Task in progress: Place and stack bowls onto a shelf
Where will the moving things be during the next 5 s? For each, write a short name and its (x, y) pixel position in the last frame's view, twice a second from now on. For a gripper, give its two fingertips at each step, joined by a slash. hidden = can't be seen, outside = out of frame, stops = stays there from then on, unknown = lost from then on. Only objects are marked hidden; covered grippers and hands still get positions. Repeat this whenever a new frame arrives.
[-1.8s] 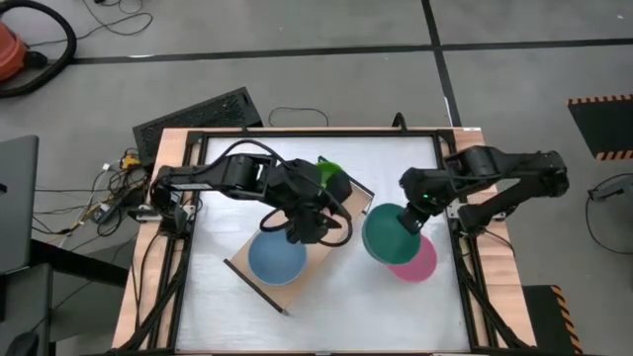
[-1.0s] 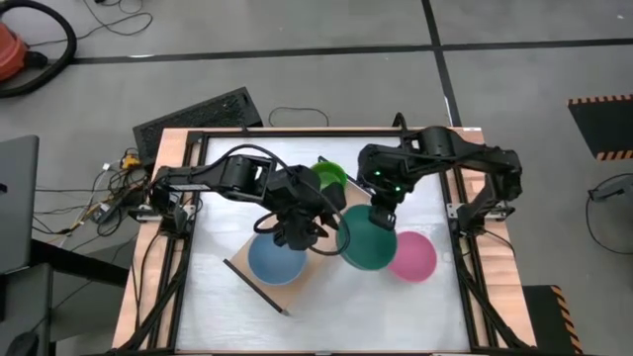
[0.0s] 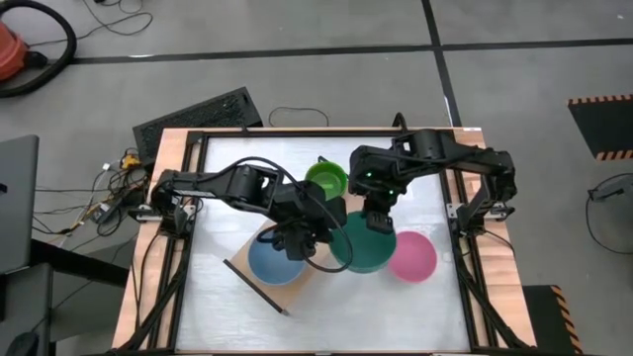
dark teal bowl: (363, 242) (362, 228) (350, 208) (305, 203) (280, 237) (278, 244) (279, 247) (281, 247) (280, 247) (277, 246) (276, 245)
robot's left gripper: (332, 238)/(331, 238) (333, 233)/(333, 233) (328, 219)/(328, 219) (278, 226)/(278, 226) (263, 265)/(263, 265) (258, 273)/(258, 273) (258, 272)/(258, 272) (259, 270)/(259, 270) (259, 270)/(259, 270) (252, 258)/(252, 258) (251, 265)/(251, 265)
robot's right gripper: (363, 219)/(364, 216) (362, 217)/(360, 206) (374, 185)/(369, 170) (403, 169)/(398, 153) (402, 168)/(398, 152) (404, 171)/(400, 155) (404, 171)/(401, 156) (405, 172)/(401, 156) (405, 172)/(402, 157) (397, 173)/(394, 158) (396, 175)/(394, 160)

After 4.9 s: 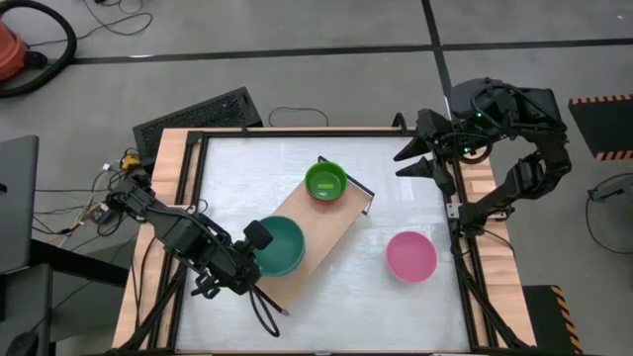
robot's left gripper: (252, 265)/(252, 265) (254, 260)/(251, 263) (260, 254)/(256, 260) (268, 248)/(268, 248) (266, 257)/(266, 257) (265, 240)/(265, 240) (249, 193)/(252, 199) (238, 157)/(244, 166) (249, 163)/(255, 171) (257, 169)/(261, 178) (257, 169)/(261, 178)
robot's right gripper: (396, 175)/(394, 160) (396, 176)/(394, 161) (396, 176)/(394, 161) (400, 179)/(397, 163) (400, 179)/(397, 163) (390, 177)/(396, 166) (421, 223)/(431, 214) (435, 229)/(448, 224) (433, 234)/(445, 229) (427, 239)/(438, 232) (422, 244)/(432, 236)

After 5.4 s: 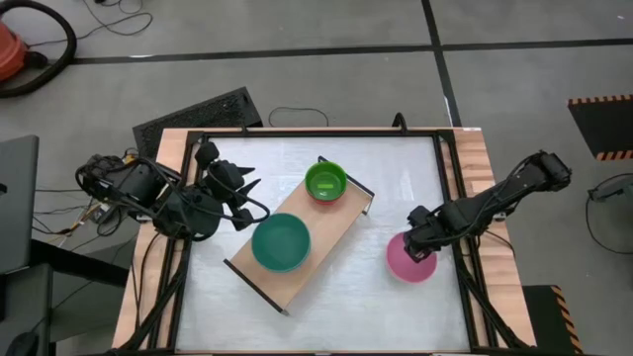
pink bowl: (411, 257) (409, 257) (406, 257) (400, 254) (391, 241) (382, 228) (363, 231) (354, 232) (353, 235) (354, 240) (355, 246)
robot's left gripper: (257, 169)/(261, 178) (257, 169)/(261, 178) (259, 171)/(263, 180) (278, 182)/(279, 192) (321, 183)/(319, 193) (334, 200)/(330, 210) (330, 206)/(325, 214) (320, 220)/(314, 226) (325, 216)/(316, 227) (326, 232)/(314, 240) (337, 235)/(325, 241)
robot's right gripper: (423, 244)/(431, 238) (428, 243)/(429, 242) (425, 243)/(426, 242) (416, 244)/(417, 243) (412, 221)/(413, 221) (399, 212)/(400, 211) (377, 206)/(378, 205) (364, 212)/(365, 211) (366, 213)/(367, 212) (369, 222)/(369, 221) (364, 223)/(364, 222)

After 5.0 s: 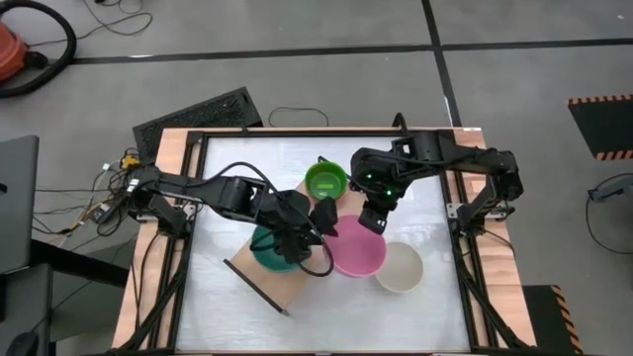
pink bowl: (355, 246) (352, 243) (347, 230) (316, 207) (281, 213) (272, 227) (278, 233) (281, 239) (284, 239) (287, 236) (288, 234)
robot's left gripper: (337, 235)/(325, 241) (327, 234)/(326, 234) (328, 227)/(328, 227) (305, 205)/(305, 205) (257, 224)/(257, 224) (251, 233)/(251, 233) (259, 234)/(259, 234) (256, 242)/(256, 242) (261, 238)/(253, 241) (263, 210)/(257, 217) (256, 213)/(256, 214)
robot's right gripper: (364, 223)/(364, 222) (361, 220)/(362, 219) (355, 213)/(356, 211) (351, 169)/(352, 164) (357, 147)/(358, 142) (357, 143)/(359, 138) (359, 145)/(360, 140) (363, 150)/(365, 145) (363, 150)/(365, 145) (360, 161)/(361, 155) (359, 160)/(359, 154)

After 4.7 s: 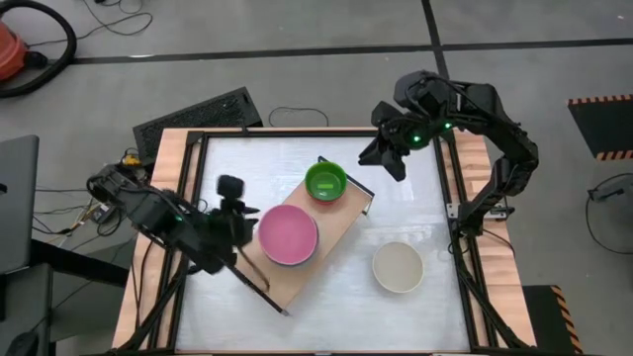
cream bowl: (398, 267) (398, 267) (398, 267) (398, 267) (398, 267) (398, 267) (398, 267) (398, 267) (398, 267) (399, 264) (401, 246)
robot's left gripper: (260, 210)/(259, 218) (259, 223)/(259, 223) (268, 229)/(268, 229) (272, 233)/(272, 233) (278, 210)/(278, 210) (289, 193)/(291, 199) (297, 180)/(299, 192) (299, 181)/(300, 192) (298, 179)/(300, 190) (298, 177)/(300, 188) (307, 189)/(305, 200)
robot's right gripper: (359, 163)/(360, 157) (359, 157)/(360, 151) (361, 150)/(362, 144) (365, 154)/(366, 148) (369, 164)/(370, 157) (395, 199)/(401, 194) (423, 240)/(431, 238) (416, 253)/(430, 249) (414, 260)/(425, 257) (419, 261)/(421, 261) (421, 244)/(423, 244)

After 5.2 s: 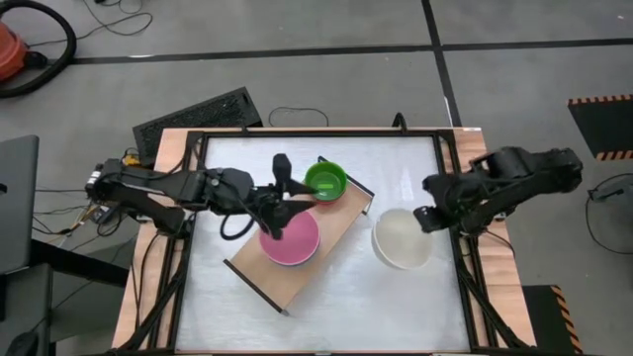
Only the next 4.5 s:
cream bowl: (402, 239) (398, 236) (396, 232) (395, 230) (392, 224) (385, 210) (379, 195) (368, 174) (363, 143) (354, 138)
robot's left gripper: (317, 193)/(316, 203) (336, 188)/(334, 199) (337, 200)/(335, 210) (340, 184)/(340, 196) (347, 188)/(345, 208) (362, 183)/(361, 207) (356, 160)/(362, 188) (347, 149)/(357, 171) (337, 134)/(350, 153) (327, 123)/(341, 138)
robot's right gripper: (423, 234)/(425, 234) (417, 224)/(418, 223) (415, 221)/(416, 221) (414, 220)/(415, 219) (414, 220)/(415, 219) (405, 217)/(407, 216) (397, 184)/(399, 183) (385, 167)/(387, 166) (387, 130)/(389, 129) (377, 120)/(379, 119)

